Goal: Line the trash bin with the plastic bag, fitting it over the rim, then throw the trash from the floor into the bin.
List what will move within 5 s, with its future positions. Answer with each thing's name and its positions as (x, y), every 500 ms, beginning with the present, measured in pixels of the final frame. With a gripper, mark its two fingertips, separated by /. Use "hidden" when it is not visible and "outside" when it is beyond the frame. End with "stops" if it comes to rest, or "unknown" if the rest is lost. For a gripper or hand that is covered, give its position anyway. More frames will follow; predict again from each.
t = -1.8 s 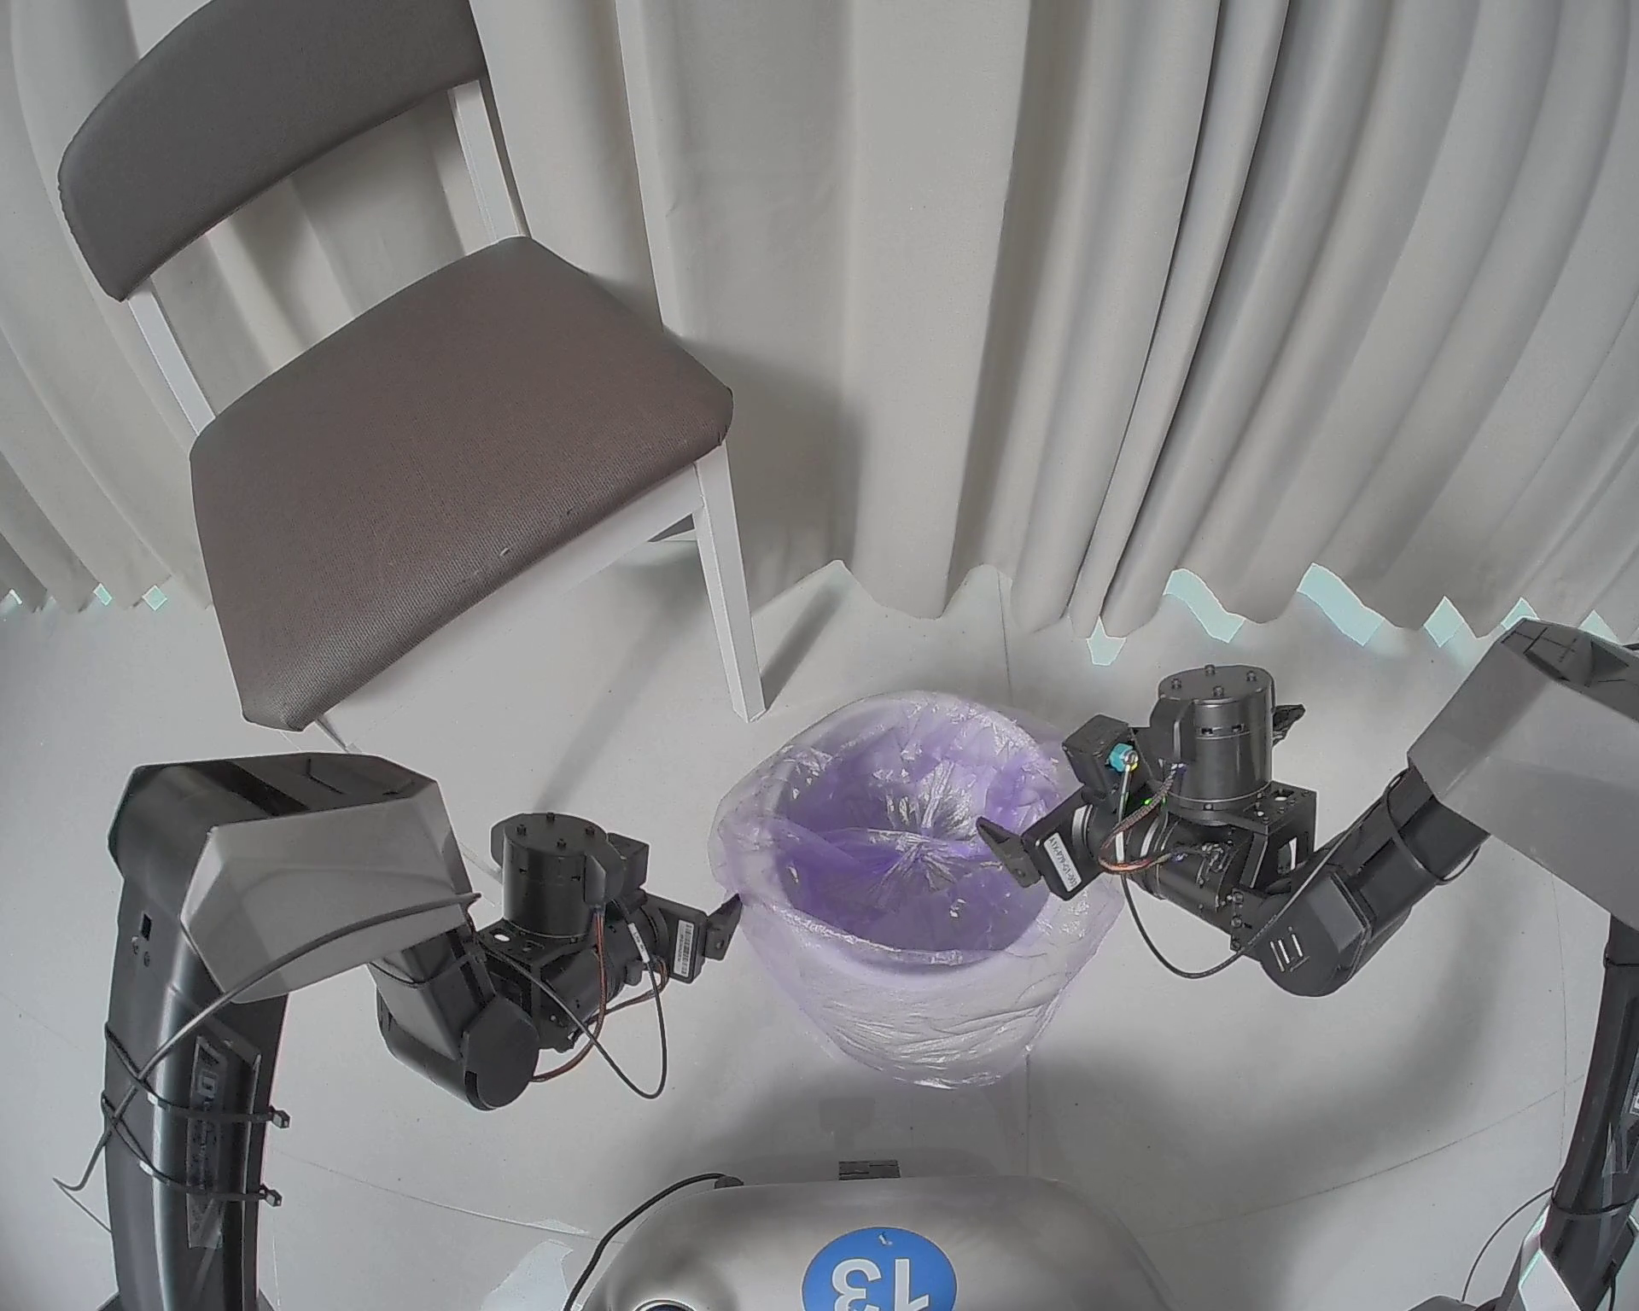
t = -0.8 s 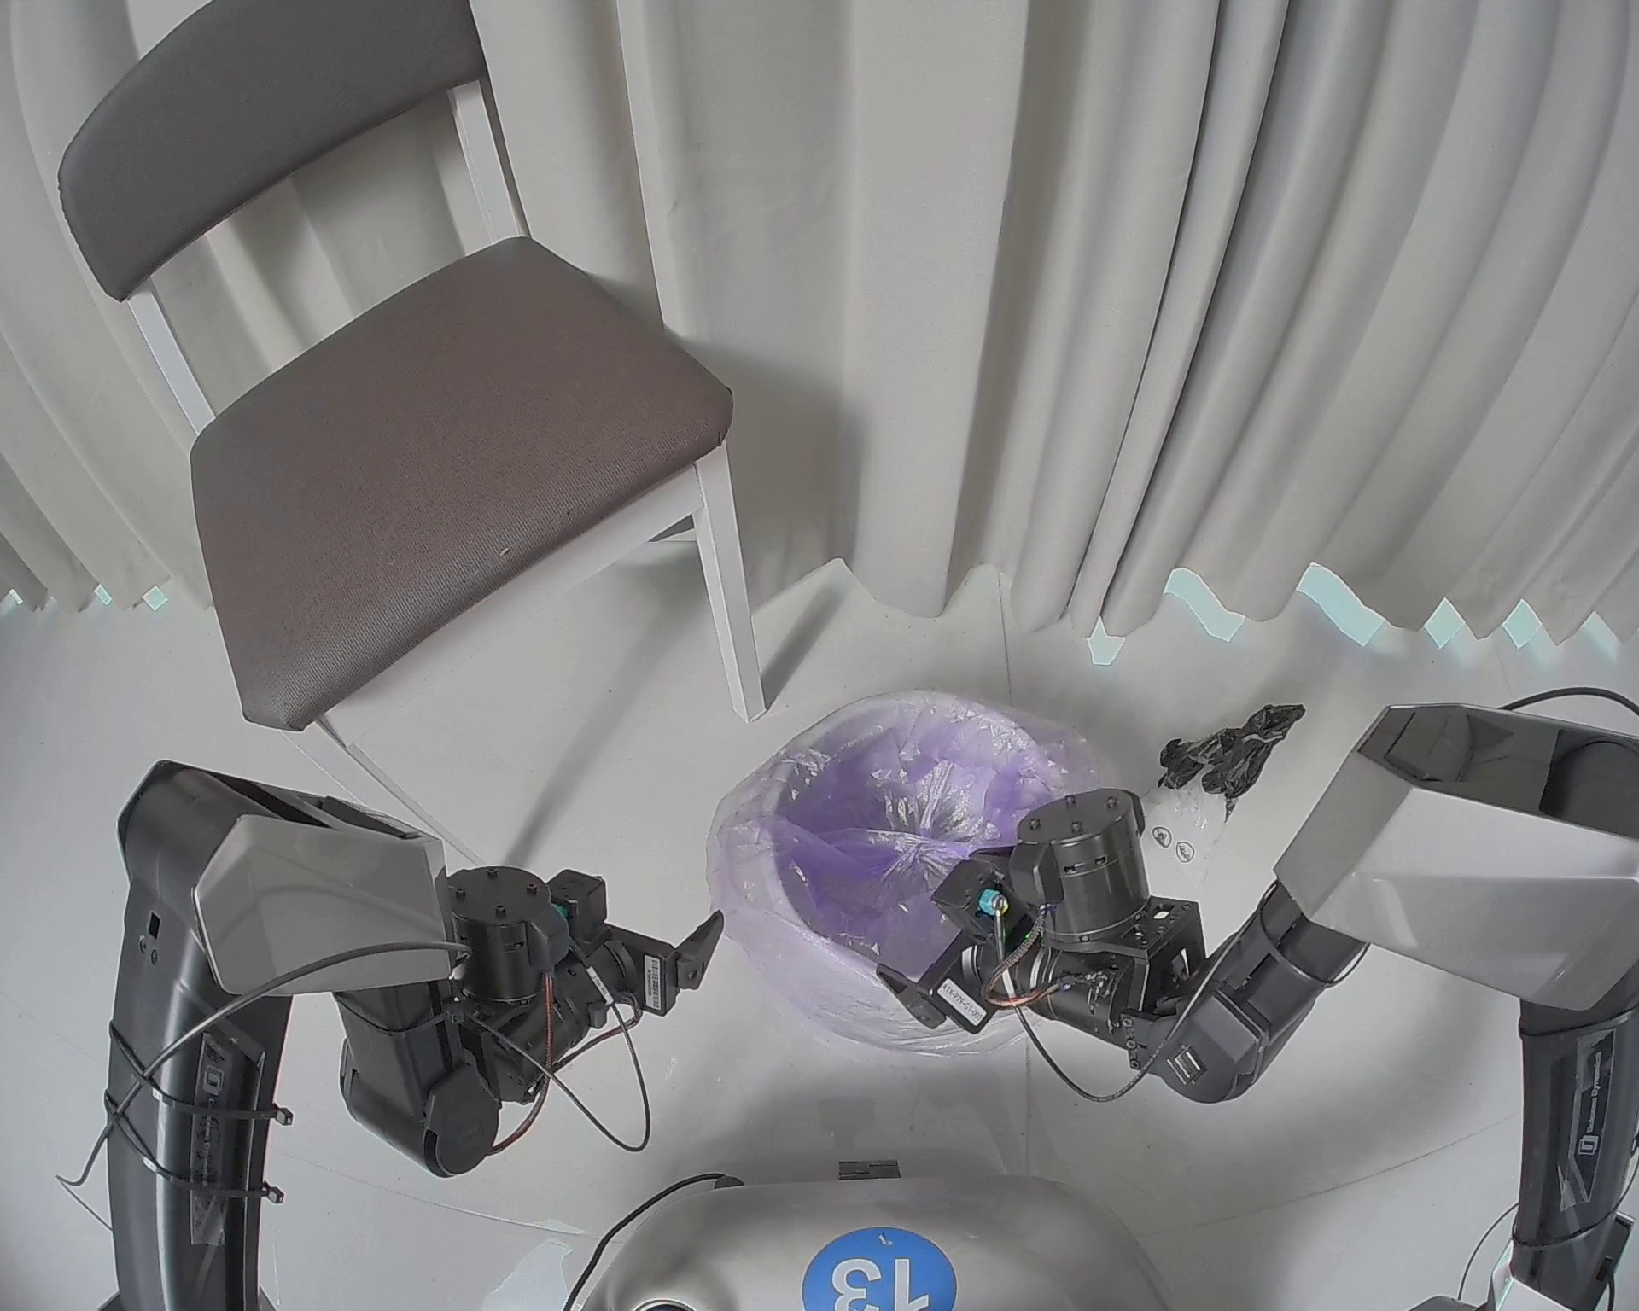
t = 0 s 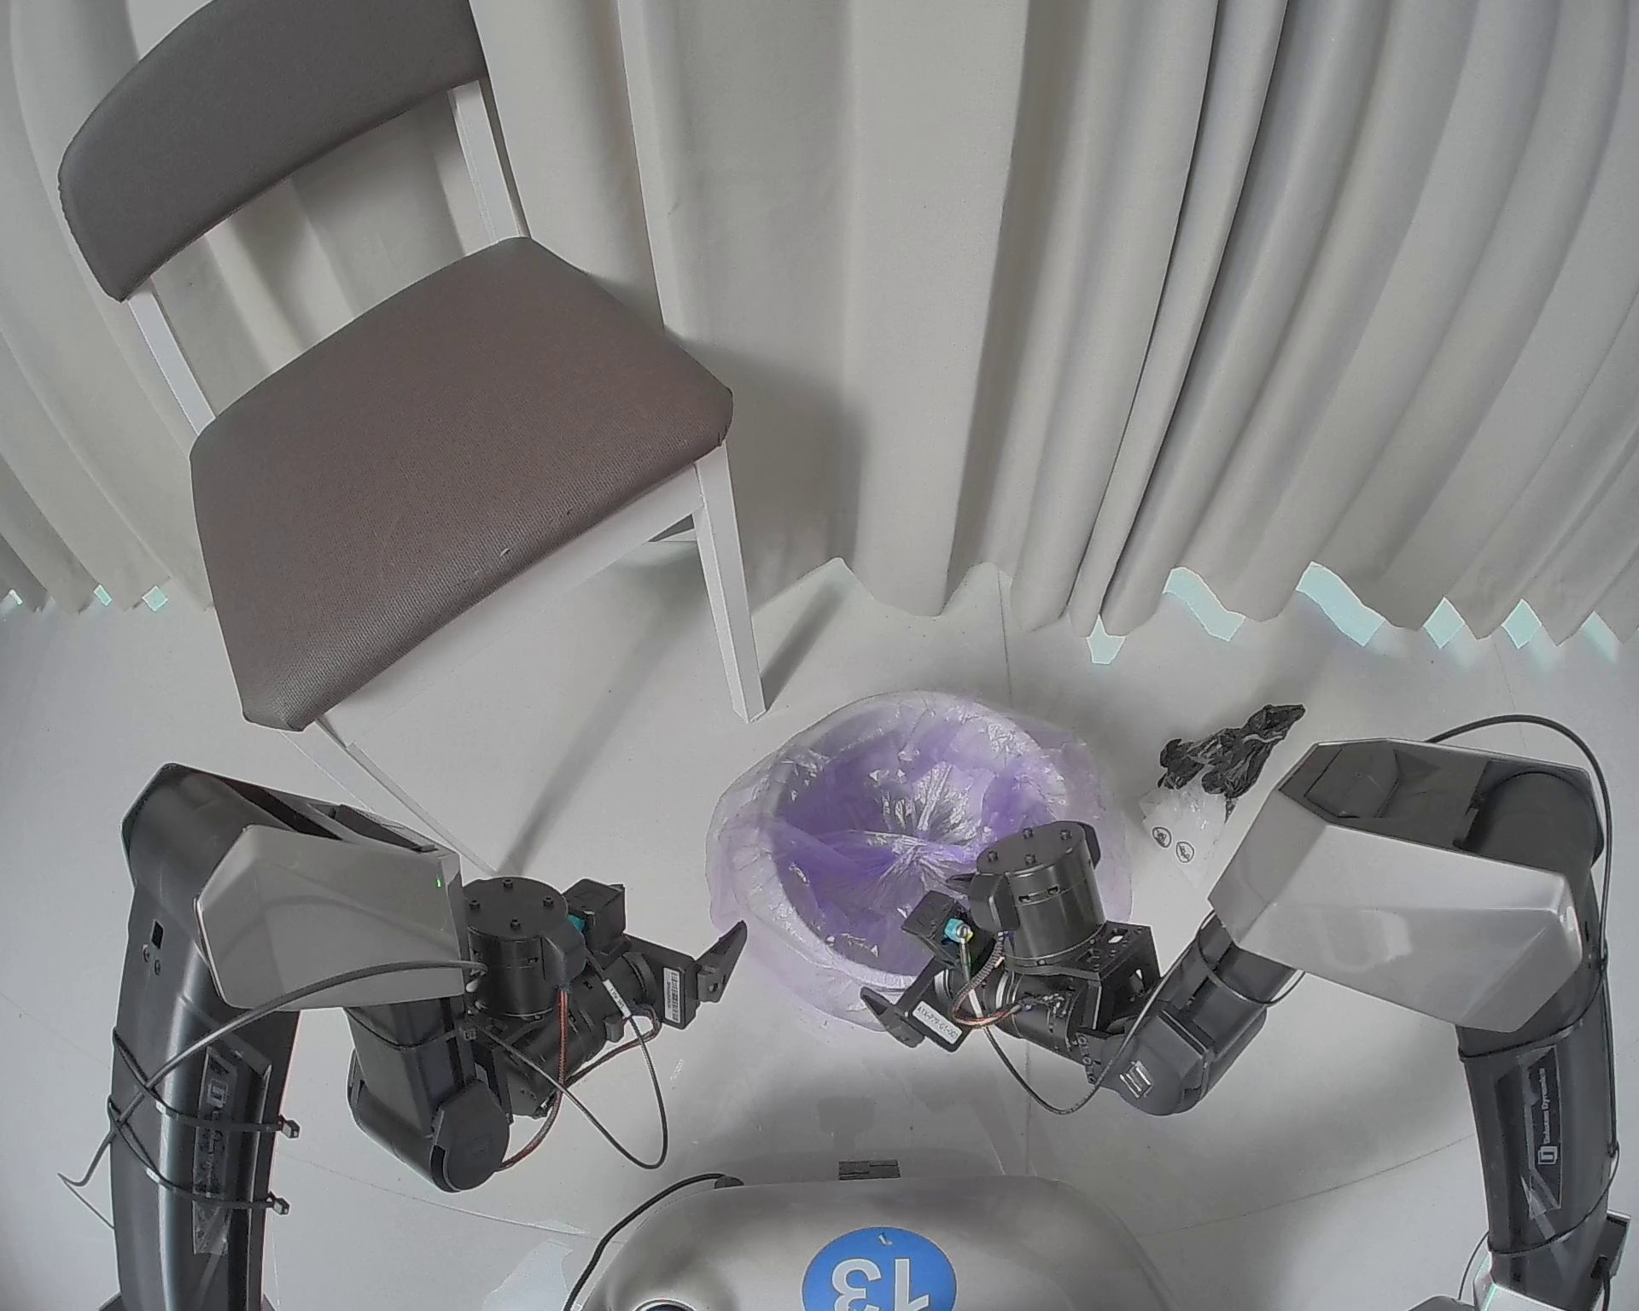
robot's left gripper: (627, 897)/(742, 937) (645, 913)/(758, 958) (686, 971)/(783, 1040) (762, 947)/(855, 1020) (800, 963)/(824, 979) (781, 985)/(786, 988) (736, 982)/(741, 985) (691, 936)/(782, 996) (670, 973)/(767, 1033) stops
robot's right gripper: (864, 987)/(946, 885) (850, 984)/(929, 884) (895, 1027)/(976, 909) (1026, 946)/(1141, 849) (1097, 1000)/(1204, 913) (1101, 995)/(1193, 908) (1043, 993)/(1126, 910) (1029, 1029)/(1112, 937) (974, 1019)/(1062, 931) (1038, 962)/(1043, 958) (1063, 929)/(1067, 925)

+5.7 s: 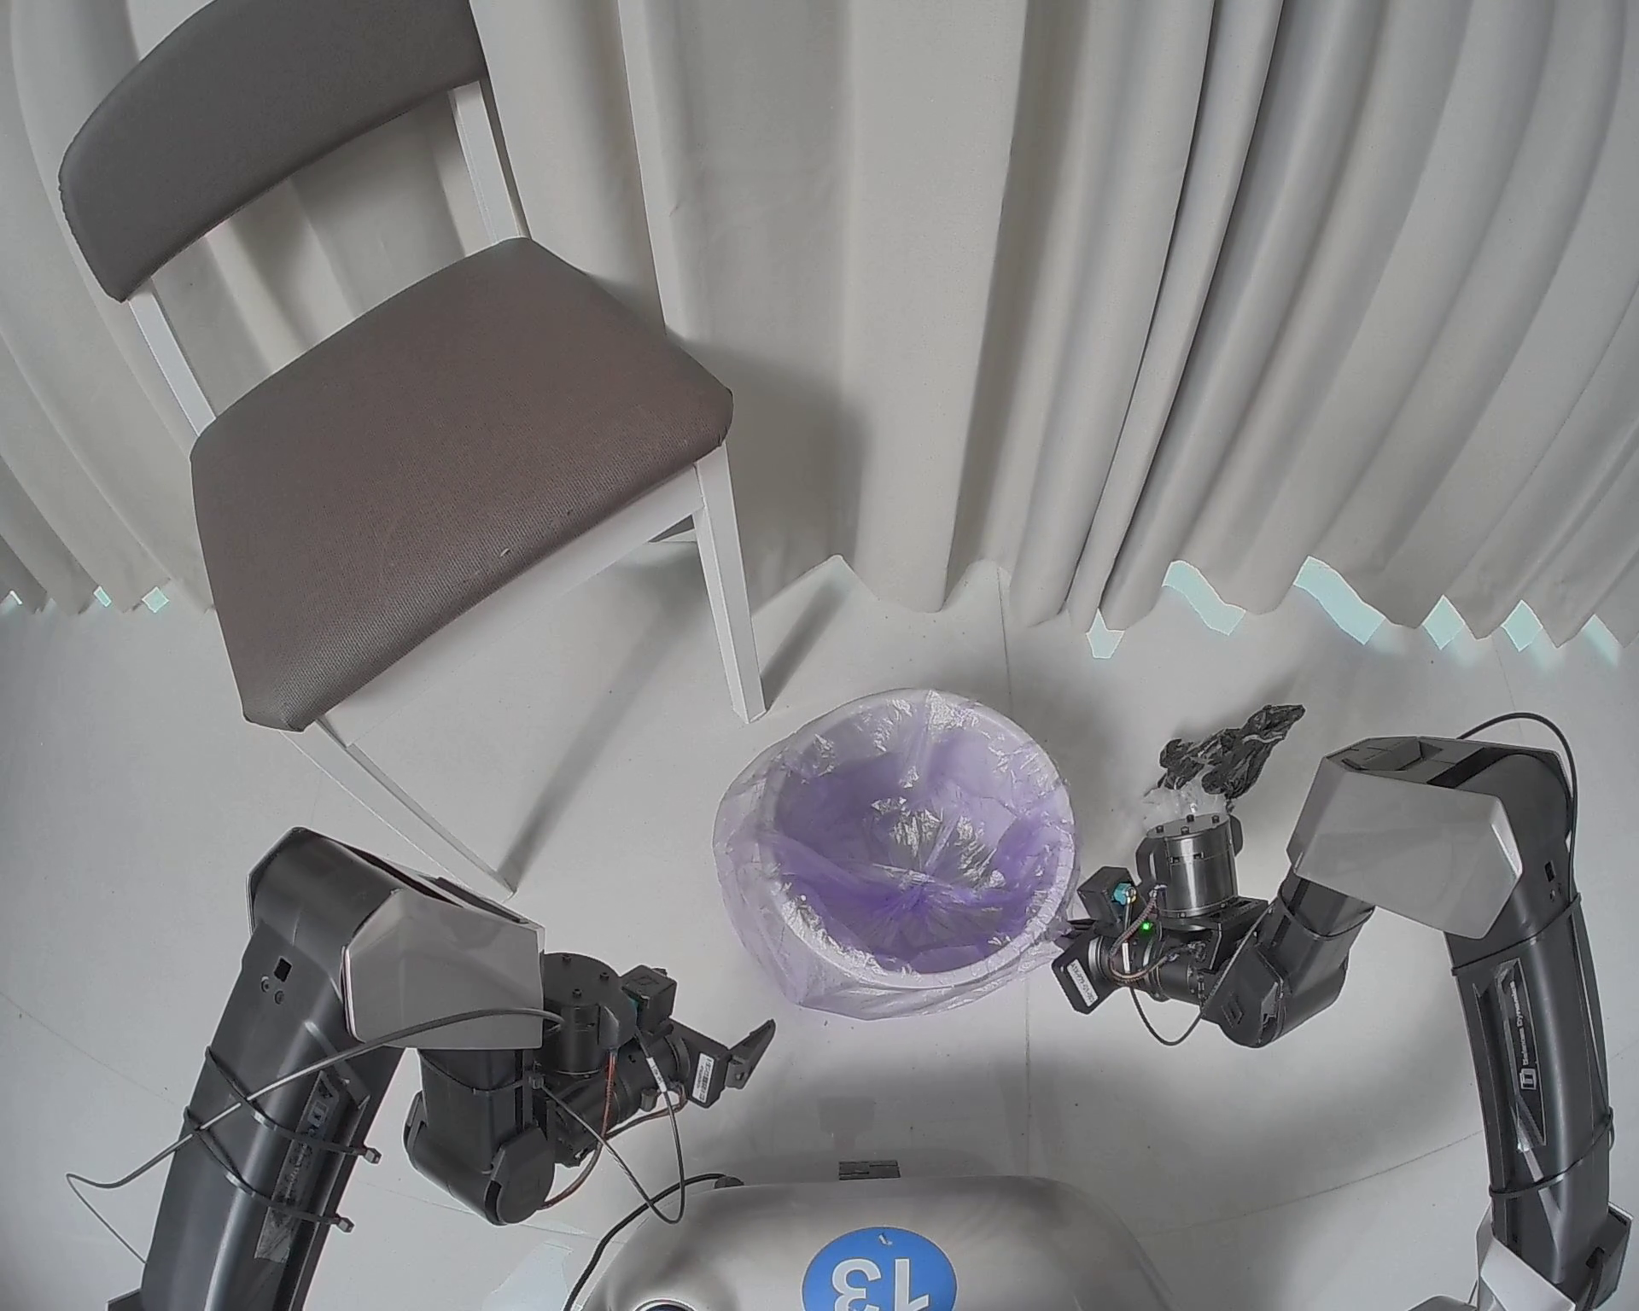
robot's left gripper: (669, 983)/(770, 1036) (667, 983)/(770, 1035) (667, 991)/(771, 1039) (641, 973)/(747, 1022) (603, 860)/(706, 906) (633, 753)/(740, 791) (677, 748)/(776, 787) (640, 783)/(742, 822) (613, 742)/(725, 789) stops
robot's right gripper: (1054, 933)/(1058, 929) (1018, 961)/(1097, 897) (1033, 965)/(1119, 896) (1070, 950)/(1163, 877) (1100, 890)/(1202, 820) (1113, 885)/(1218, 817) (1113, 879)/(1218, 815) (1115, 865)/(1208, 799) (1098, 904)/(1153, 811) (1062, 945)/(1090, 845) (1041, 912)/(1046, 892)

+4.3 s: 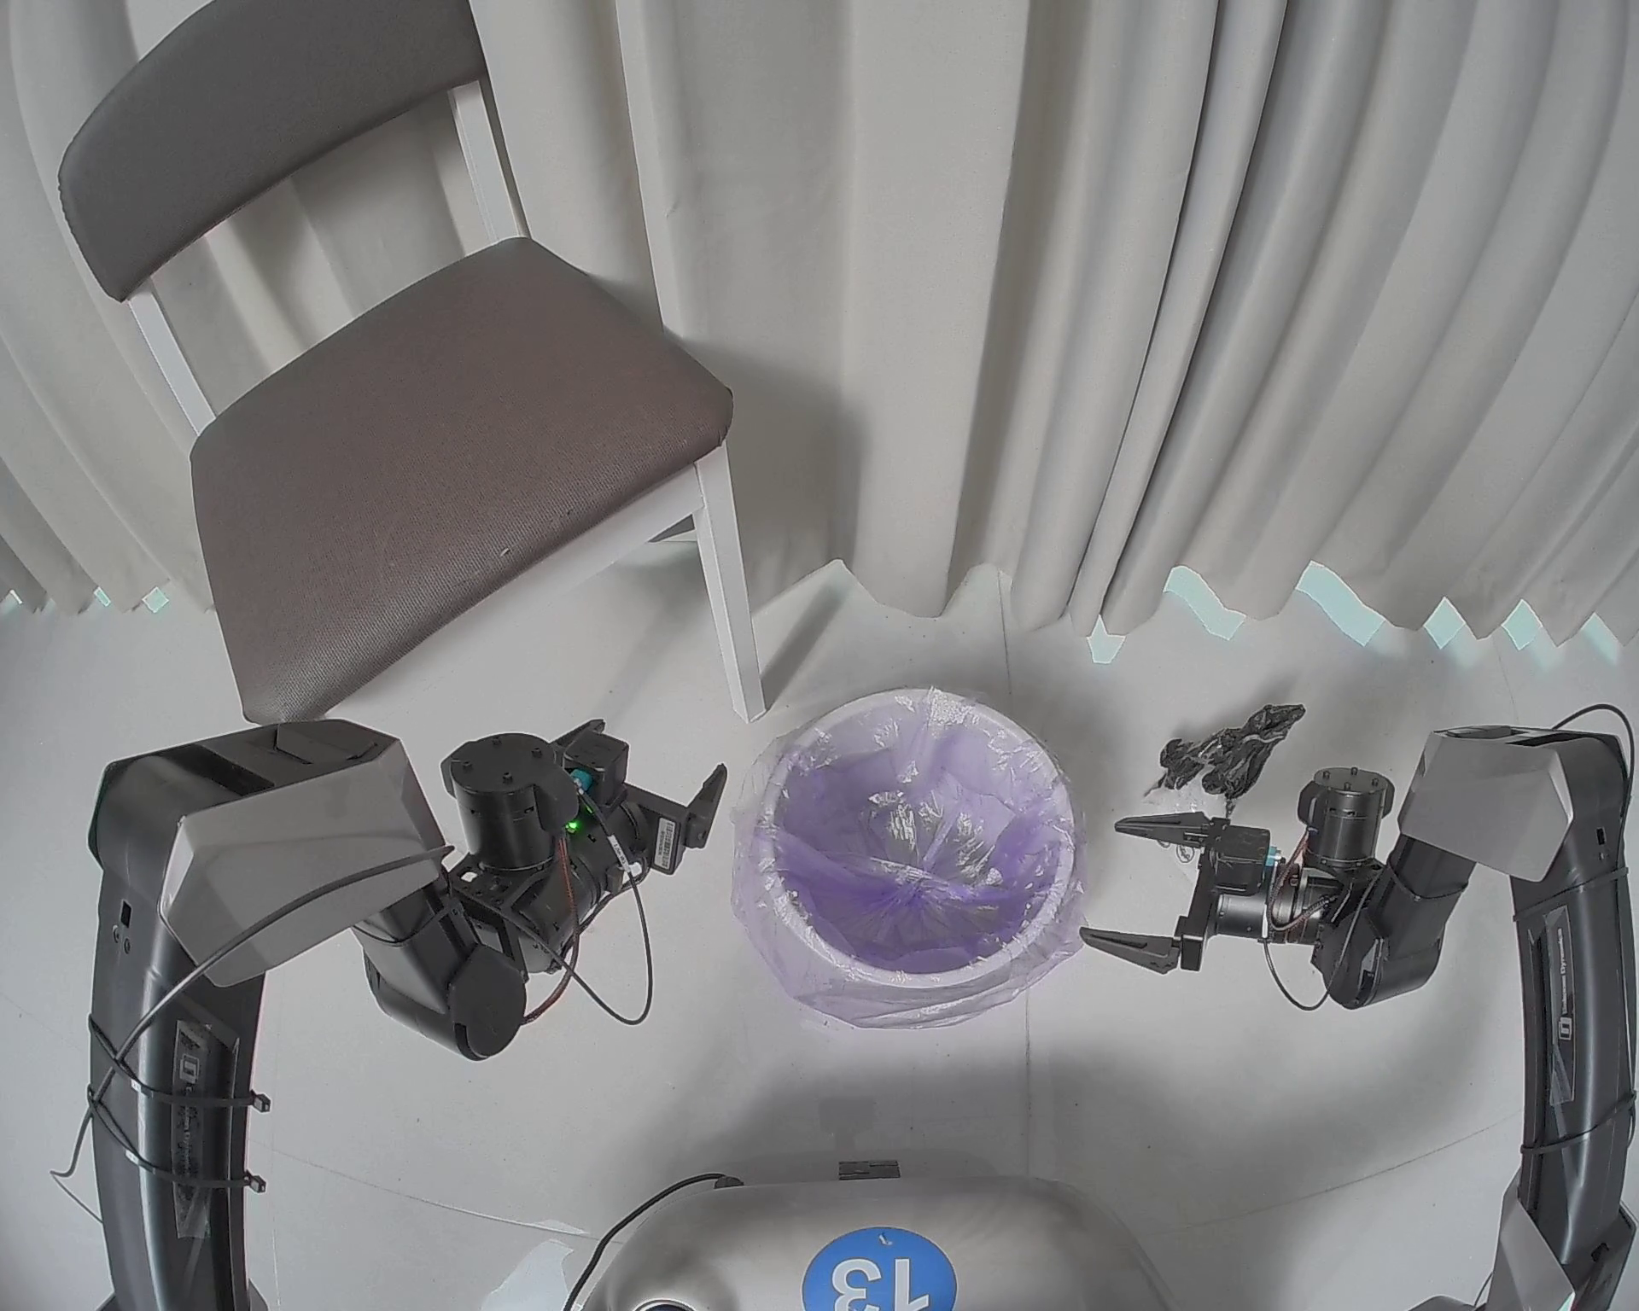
purple plastic bag: (909, 858) (909, 858) (905, 854) (895, 844) (886, 840) stops
white round trash bin: (917, 842) (917, 842) (910, 836) (901, 823) (893, 816) stops
robot's left gripper: (606, 732)/(720, 780) (610, 737)/(724, 785) (613, 736)/(727, 783) (621, 729)/(734, 775) (623, 717)/(736, 762) (618, 719)/(733, 764) (604, 711)/(721, 757) (593, 727)/(710, 778) (576, 744)/(692, 793) (600, 770)/(709, 817) (628, 756)/(726, 804)
robot's right gripper: (1078, 934)/(1110, 834) (1036, 944)/(1059, 856) (1039, 889)/(1040, 884) (1027, 849)/(1028, 844) (1012, 838)/(1013, 834) (999, 882)/(1023, 822) (1031, 872)/(1063, 796) (1074, 818)/(1110, 745) (1018, 877)/(1050, 805) (1042, 856)/(1074, 795) (1080, 788)/(1115, 721)

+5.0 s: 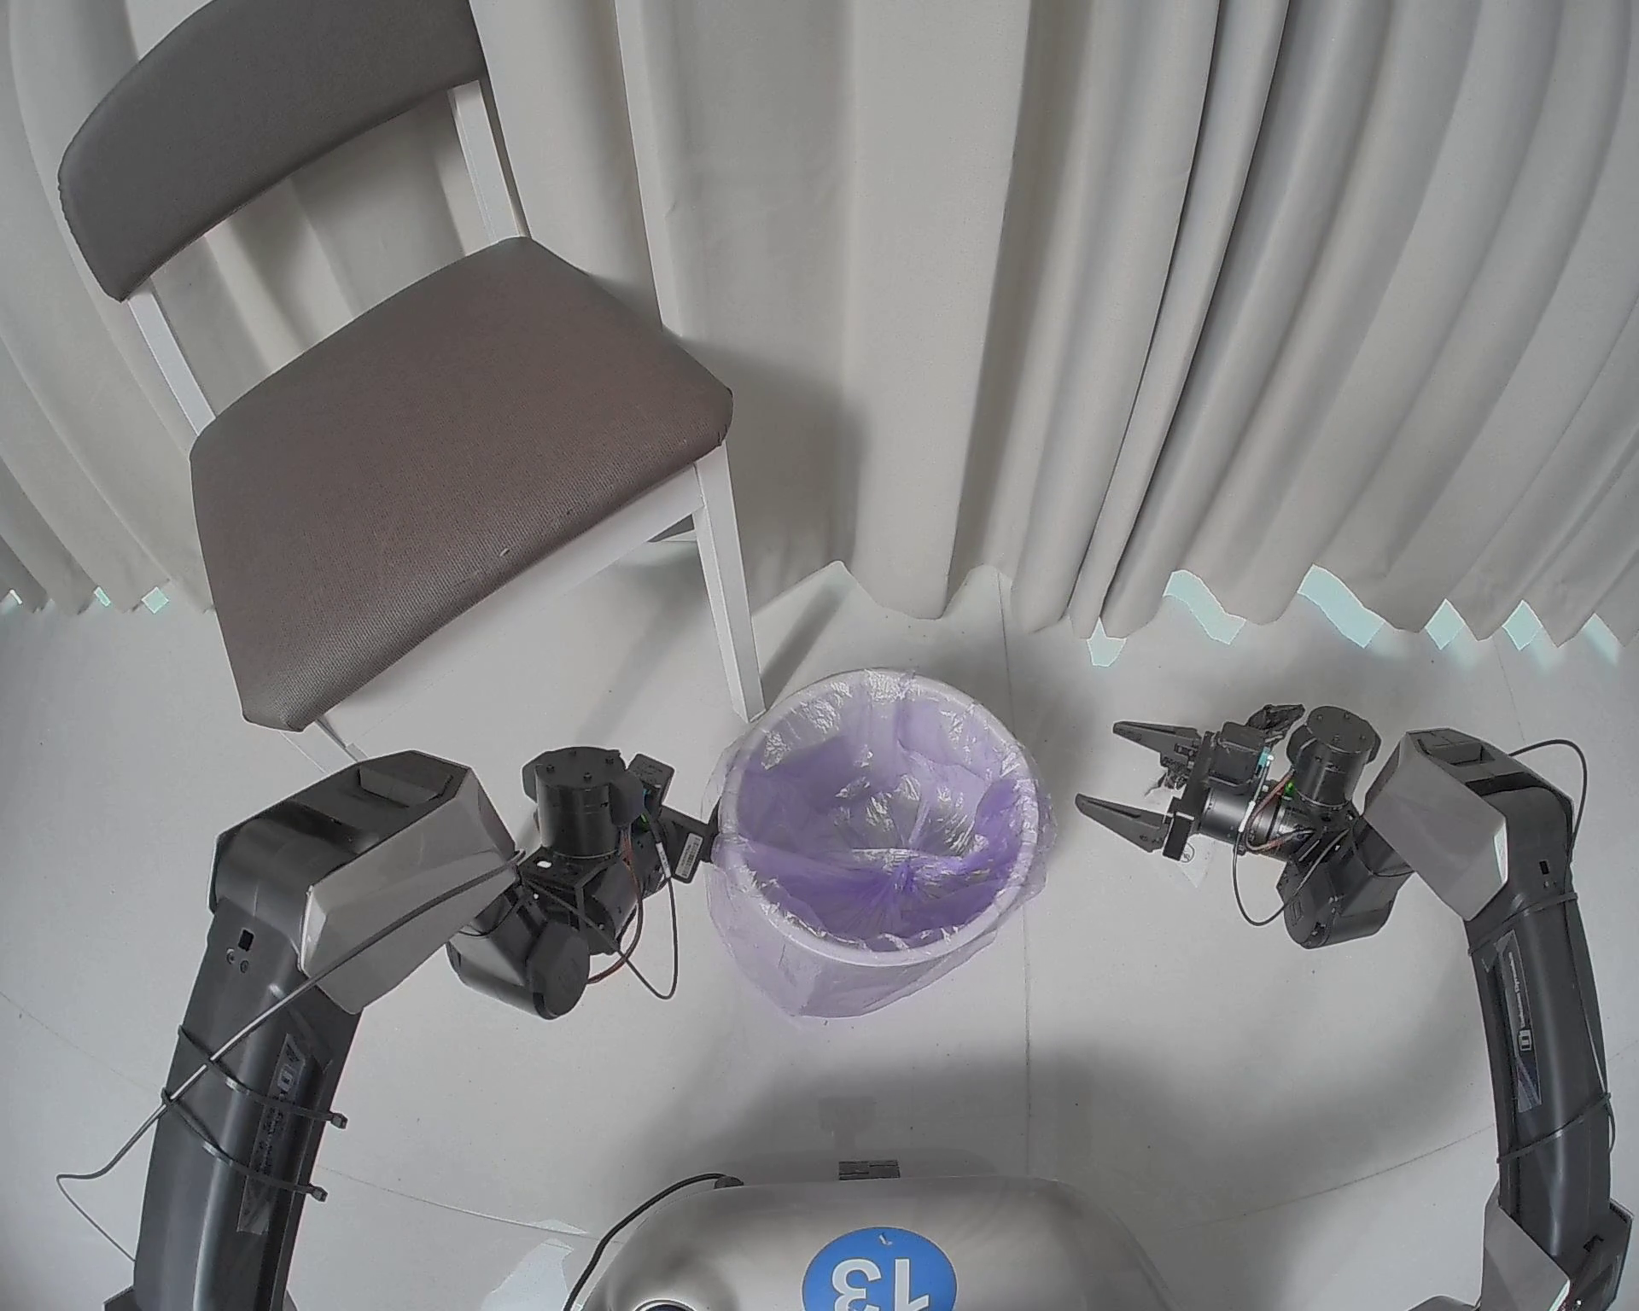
robot's left gripper: (628, 756)/(726, 804) (655, 720)/(750, 765) (572, 789)/(675, 835) (547, 761)/(674, 808) (543, 786)/(677, 831) (548, 791)/(686, 834) (573, 802)/(713, 844) (598, 800)/(741, 841) (602, 796)/(745, 838) (593, 790)/(738, 831) (571, 784)/(714, 823)
robot's right gripper: (1080, 788)/(1115, 721) (1112, 737)/(1149, 665) (1190, 697)/(1227, 644) (1317, 656)/(1368, 624) (1361, 589)/(1454, 579) (1281, 684)/(1377, 639) (1300, 574)/(1406, 522) (1355, 572)/(1466, 561) (1304, 683)/(1403, 666) (1255, 620)/(1343, 634) (1261, 653)/(1333, 692)

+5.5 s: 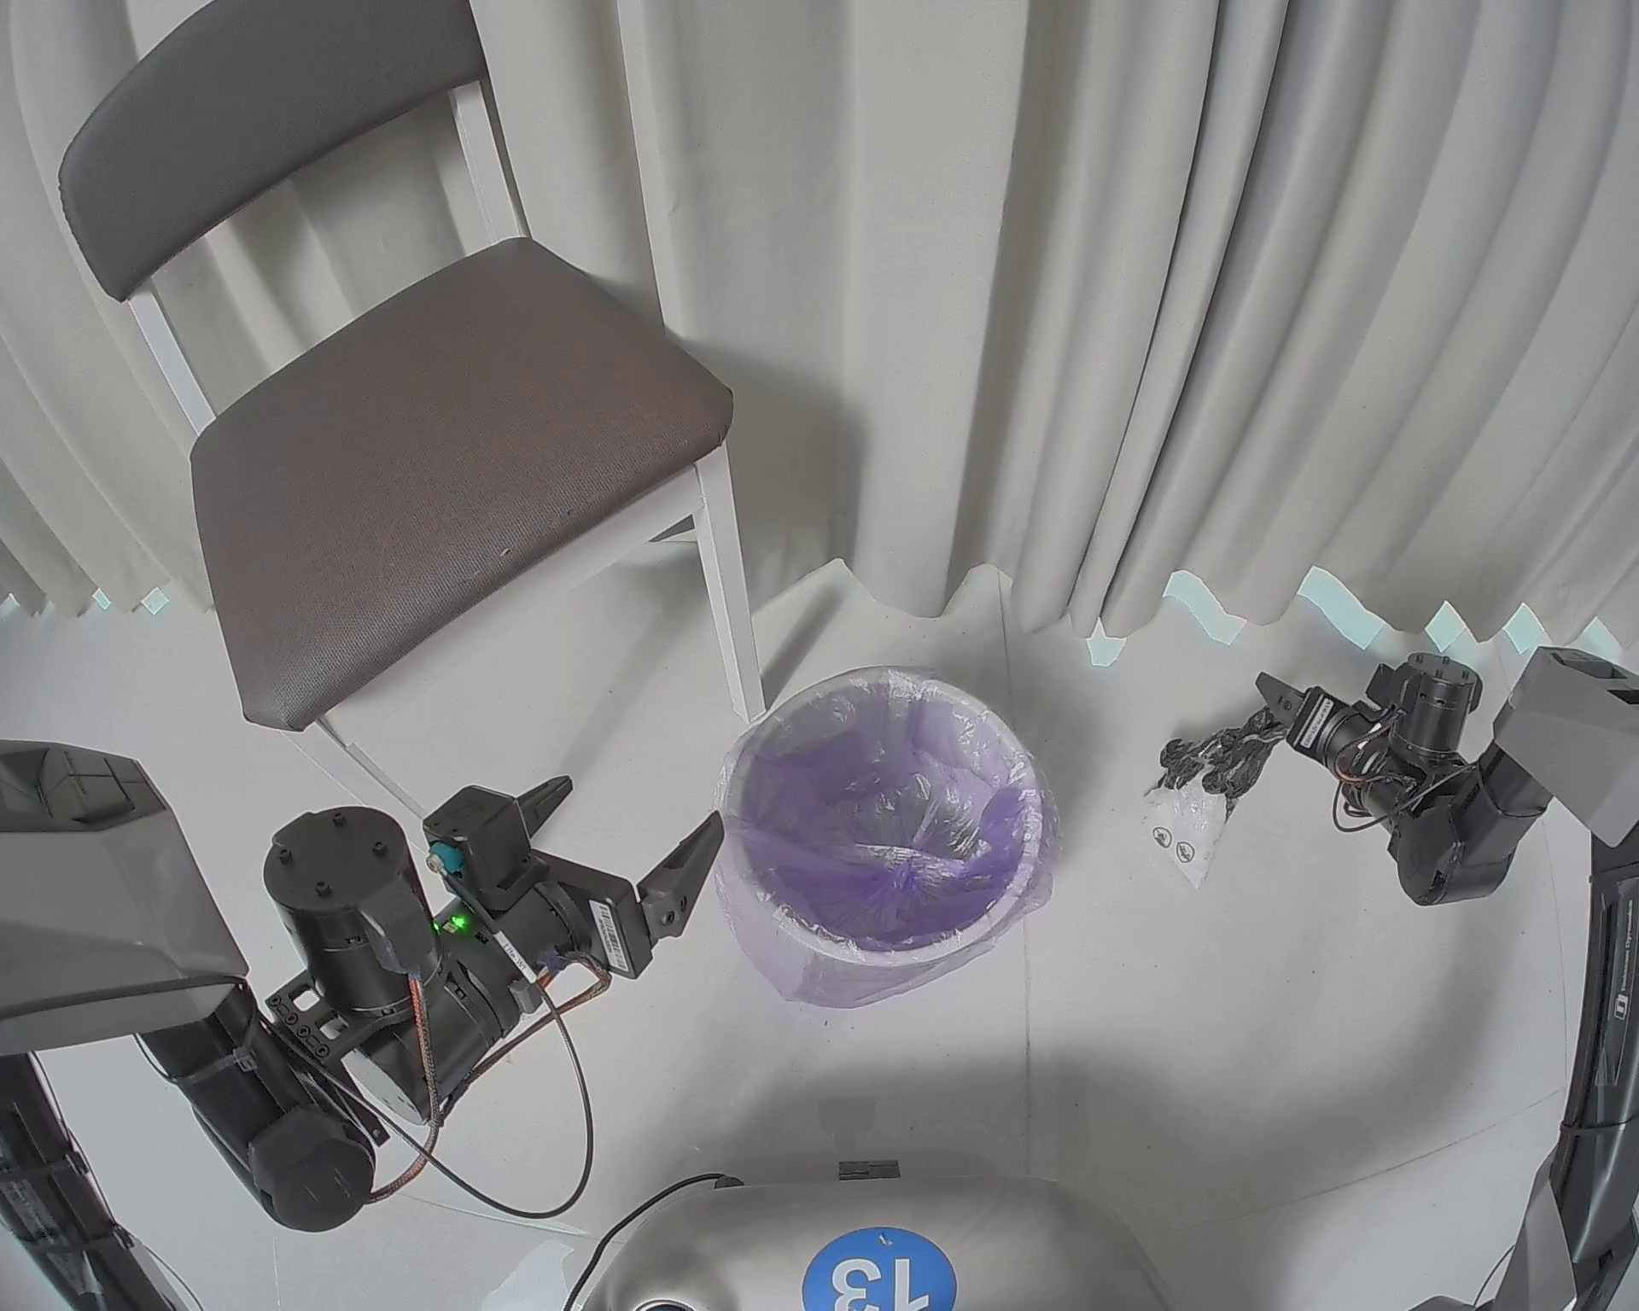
crumpled black and white wrapper: (1209, 786) (1209, 786) (1209, 786) (1209, 786) (1209, 786) (1207, 780) (1207, 776) (1211, 778) (1205, 764) (1200, 754) (1191, 680)
robot's left gripper: (576, 795)/(719, 837) (582, 805)/(725, 848) (583, 809)/(726, 852) (586, 814)/(728, 858) (592, 821)/(734, 866) (593, 825)/(736, 871) (593, 825)/(735, 872) (593, 827)/(735, 877) (605, 841)/(748, 895) stops
robot's right gripper: (1269, 679)/(1335, 719) (1259, 693)/(1319, 738) (1224, 719)/(1282, 767) (1199, 732)/(1255, 777) (1201, 731)/(1254, 778) (1212, 736)/(1246, 767) (1228, 753)/(1231, 755) (1233, 763)/(1236, 764) (1224, 733)/(1228, 733) (1215, 745)/(1219, 745) (1224, 712)/(1228, 712)

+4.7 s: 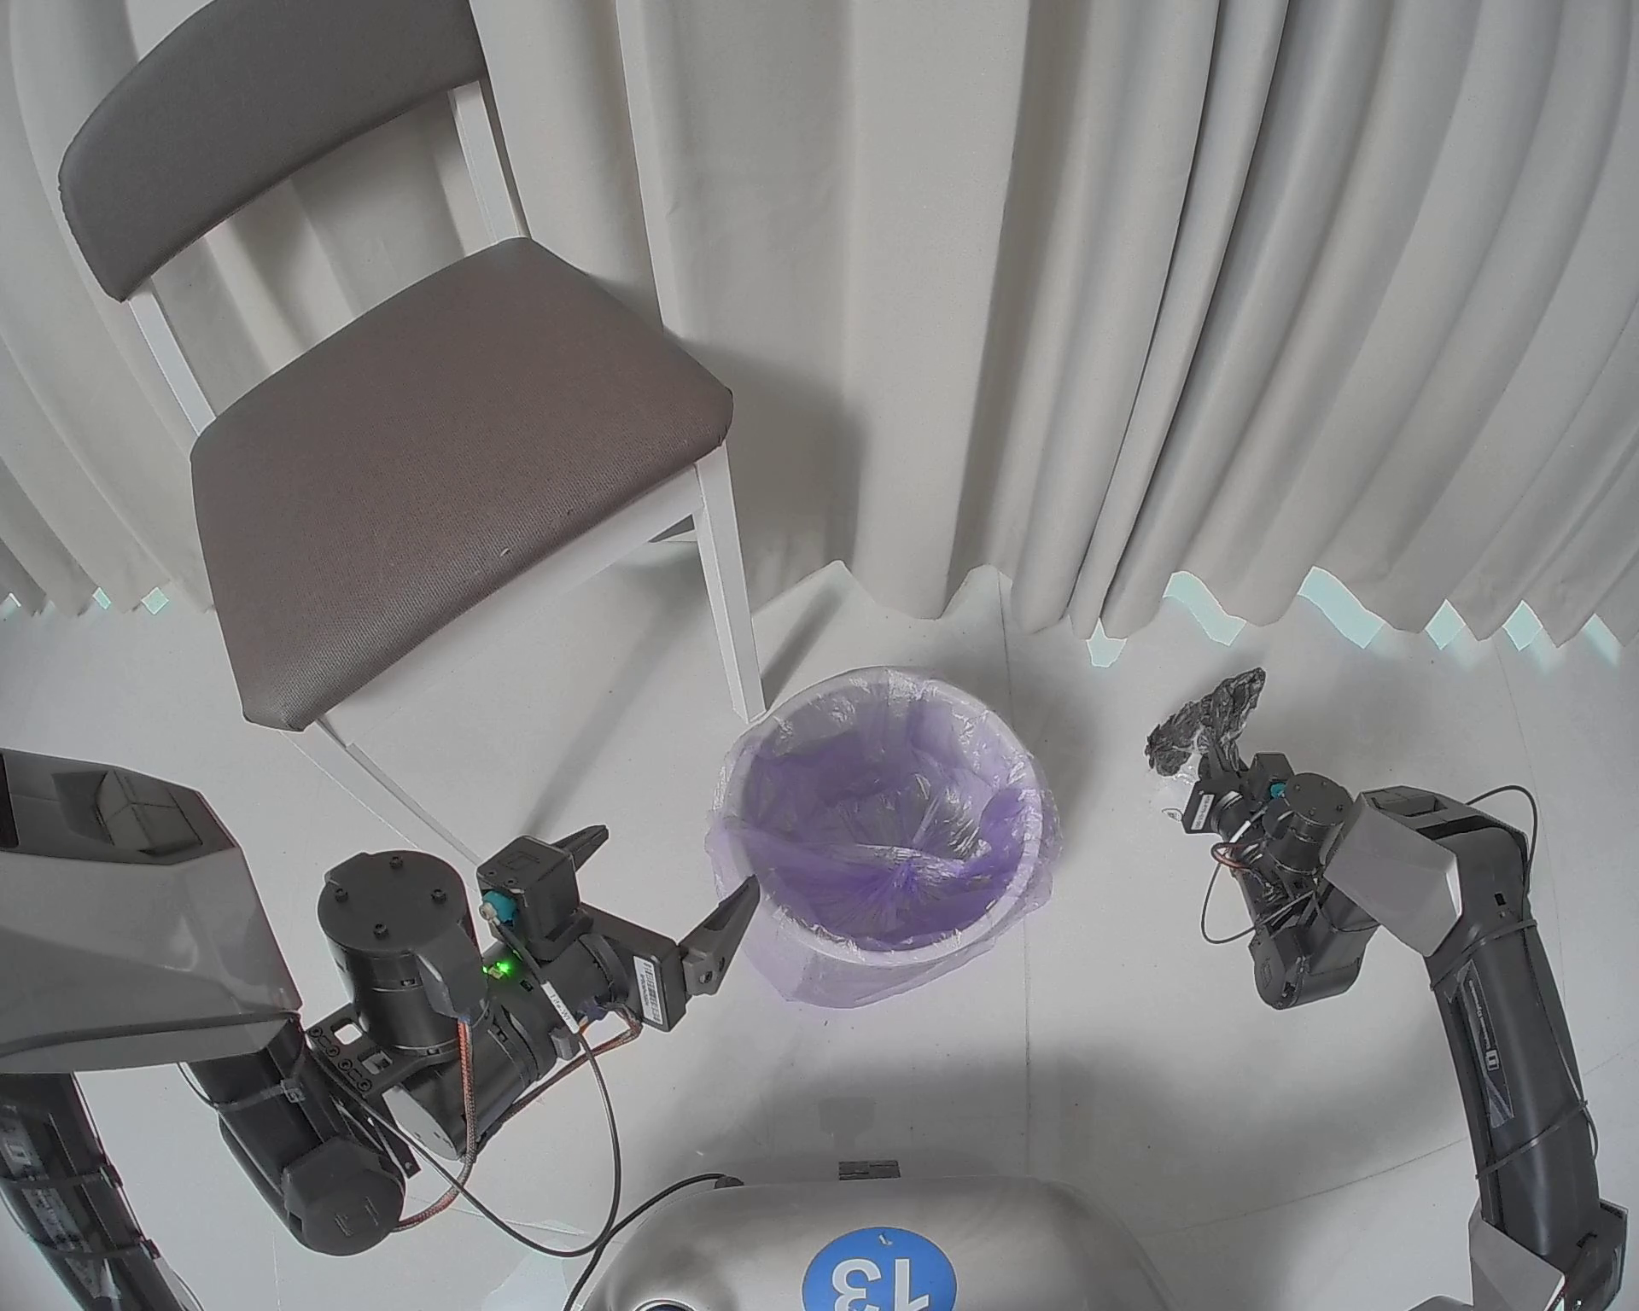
crumpled black and white wrapper: (1201, 753) (1185, 631) (1076, 544) (895, 601) (853, 742) (866, 799) (876, 833) (882, 766) (901, 695) (883, 700) (884, 714)
robot's left gripper: (610, 841)/(754, 897) (600, 827)/(746, 884) (577, 803)/(727, 867) (538, 757)/(694, 824) (524, 748)/(679, 813) (531, 759)/(685, 825) (537, 770)/(689, 835) stops
robot's right gripper: (1209, 746)/(1214, 746) (1238, 641)/(1242, 641) (1075, 486)/(1081, 485) (884, 637)/(892, 634) (890, 767)/(896, 764) (883, 812)/(889, 810) (887, 836)/(892, 833) (899, 759)/(905, 757) (928, 686)/(934, 683) (891, 706)/(897, 703) (909, 703)/(916, 701)

